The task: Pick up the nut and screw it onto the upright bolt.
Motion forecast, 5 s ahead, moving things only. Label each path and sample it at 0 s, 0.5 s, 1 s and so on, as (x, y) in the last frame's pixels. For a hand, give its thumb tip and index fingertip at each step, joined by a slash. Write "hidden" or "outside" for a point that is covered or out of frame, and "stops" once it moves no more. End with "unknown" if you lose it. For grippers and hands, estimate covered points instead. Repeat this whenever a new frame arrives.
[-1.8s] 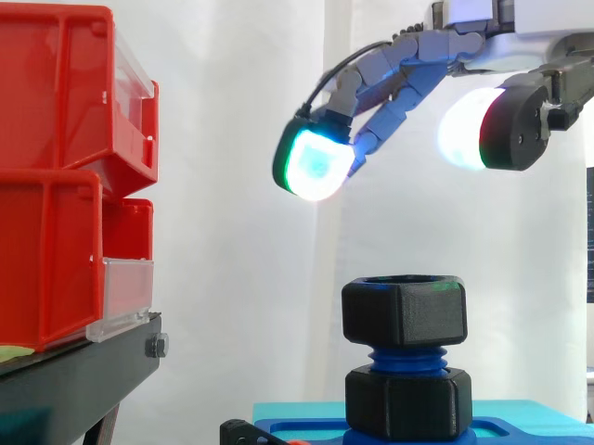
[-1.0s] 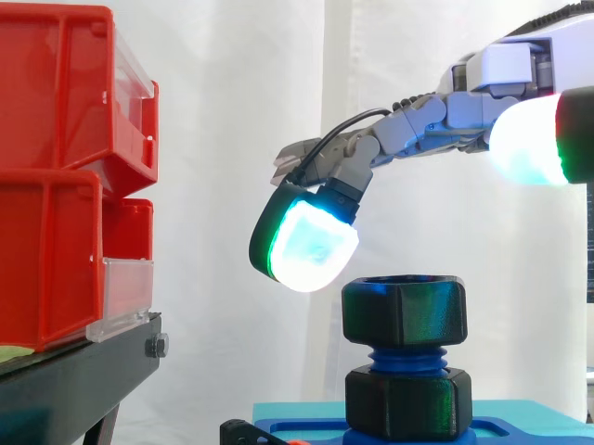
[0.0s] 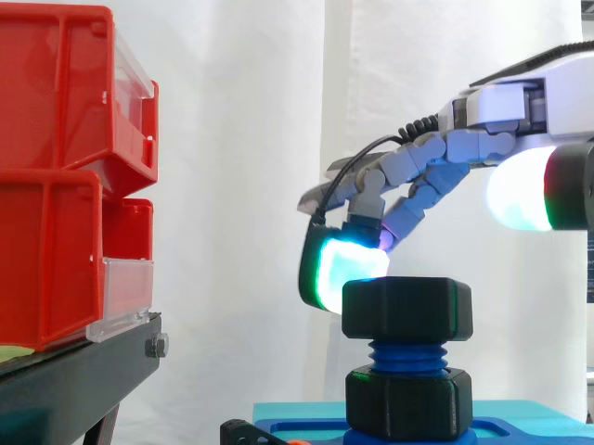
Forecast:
robot hand with glowing fingertips: (492, 197)/(356, 310) (482, 181)/(380, 283) (484, 151)/(347, 254) (512, 123)/(316, 253) (525, 143)/(323, 284) (518, 169)/(331, 296) (509, 203)/(346, 302) (500, 233)/(362, 311) (496, 185)/(340, 264) (505, 124)/(313, 214) (532, 108)/(312, 224)

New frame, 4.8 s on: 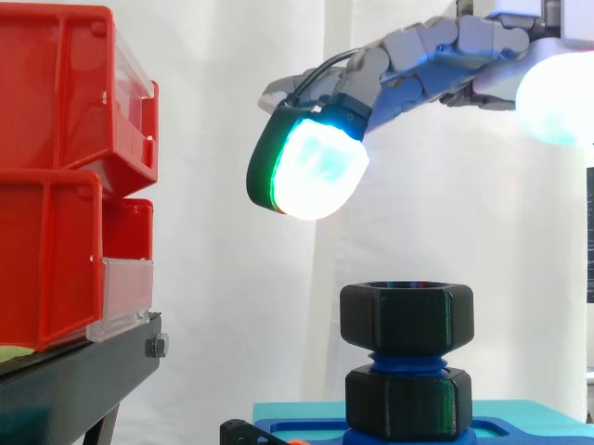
robot hand with glowing fingertips: (521, 104)/(310, 211) (549, 115)/(315, 242) (555, 145)/(317, 276) (535, 185)/(319, 300) (525, 196)/(323, 299) (518, 208)/(329, 300) (526, 250)/(342, 333) (525, 250)/(384, 358) (512, 167)/(346, 268) (510, 108)/(319, 207) (542, 138)/(328, 253)

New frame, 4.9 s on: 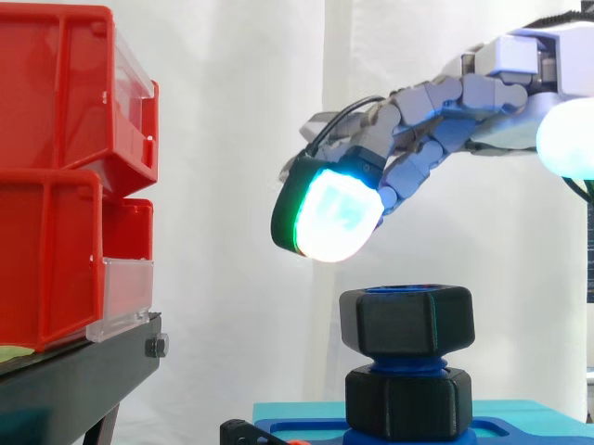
robot hand with glowing fingertips: (542, 141)/(330, 254) (542, 126)/(319, 247) (538, 155)/(321, 265) (534, 184)/(323, 283) (530, 207)/(327, 296) (525, 214)/(343, 299) (520, 221)/(381, 311) (521, 200)/(394, 300) (515, 131)/(344, 228) (521, 99)/(324, 212) (532, 133)/(323, 257)

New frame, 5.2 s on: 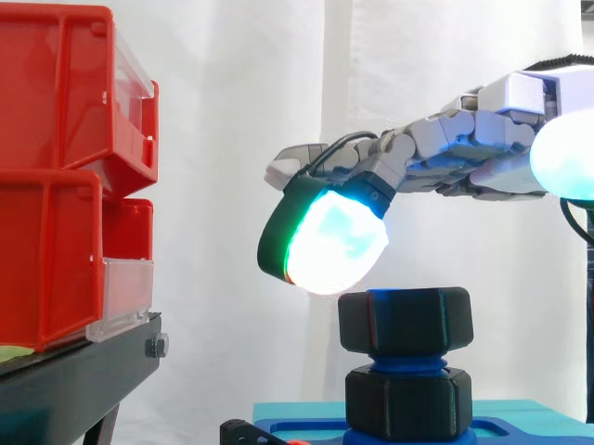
robot hand with glowing fingertips: (536, 159)/(325, 286) (534, 193)/(330, 310) (527, 216)/(327, 302) (522, 237)/(351, 311) (517, 236)/(408, 334) (502, 163)/(351, 244) (497, 129)/(313, 202) (506, 154)/(309, 226) (506, 195)/(311, 263) (505, 240)/(310, 310) (506, 246)/(319, 315)

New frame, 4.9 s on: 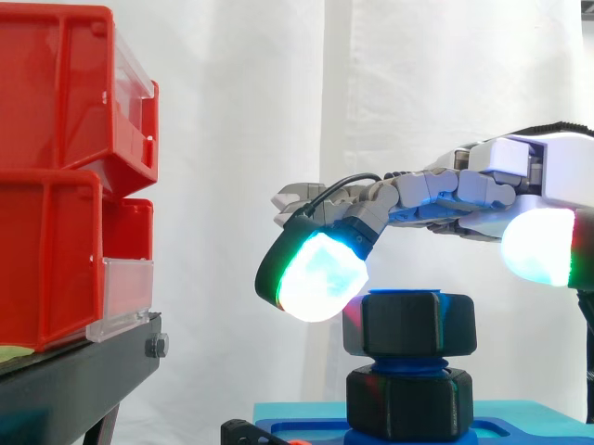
robot hand with glowing fingertips: (507, 248)/(313, 314) (505, 242)/(344, 319) (503, 236)/(374, 323) (504, 232)/(414, 328) (488, 145)/(336, 222) (504, 108)/(321, 192) (523, 117)/(319, 216) (524, 128)/(321, 235) (530, 159)/(328, 265) (532, 181)/(328, 284) (533, 199)/(329, 299)

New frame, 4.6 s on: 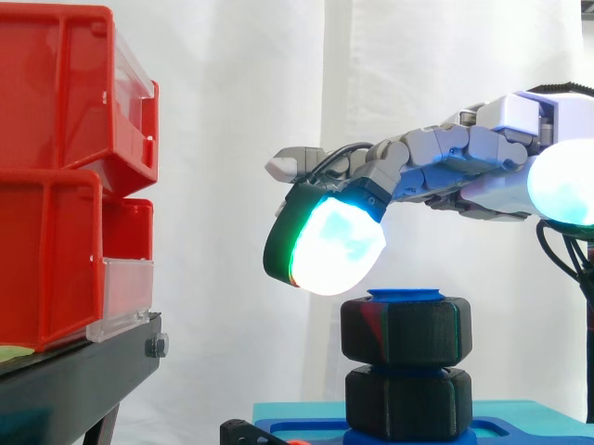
robot hand with glowing fingertips: (533, 184)/(328, 287) (533, 202)/(329, 301) (531, 213)/(334, 306) (525, 211)/(343, 297) (521, 214)/(351, 295) (522, 217)/(371, 299) (522, 222)/(408, 319) (491, 99)/(347, 192) (478, 42)/(306, 137) (490, 87)/(296, 191) (502, 132)/(286, 244)

